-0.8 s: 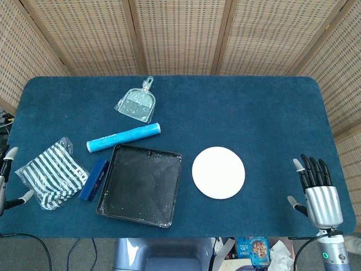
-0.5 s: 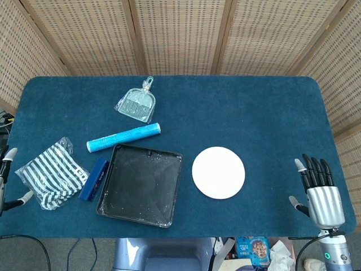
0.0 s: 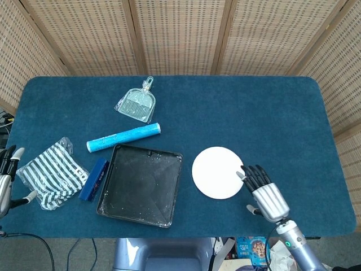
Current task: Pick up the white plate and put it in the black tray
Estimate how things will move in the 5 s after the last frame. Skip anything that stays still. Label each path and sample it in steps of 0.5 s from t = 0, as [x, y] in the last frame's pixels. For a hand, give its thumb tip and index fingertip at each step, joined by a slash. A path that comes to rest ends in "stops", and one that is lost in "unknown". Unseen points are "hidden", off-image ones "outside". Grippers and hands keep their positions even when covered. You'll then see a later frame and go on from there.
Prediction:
white round plate: [218, 173] [218, 173] [218, 173] [219, 169] [219, 162] [221, 153] [199, 149] [162, 164] [144, 174] [139, 177] [138, 177]
left robot hand: [36, 192]/[23, 148] [37, 191]/[24, 148] [37, 190]/[24, 148] [38, 190]/[25, 147] [39, 190]/[26, 147] [39, 189]/[26, 147] [40, 187]/[28, 145] [40, 186]/[28, 144] [39, 184]/[27, 143] [38, 185]/[27, 143] [41, 186]/[30, 144]
right robot hand: [248, 207]/[237, 172] [230, 203]/[216, 173] [221, 200]/[207, 174] [220, 193]/[211, 172] [222, 183]/[214, 168] [224, 171]/[218, 160] [209, 165]/[201, 156] [172, 174]/[164, 170] [150, 180]/[141, 179] [149, 182]/[133, 176] [186, 163]/[170, 152]

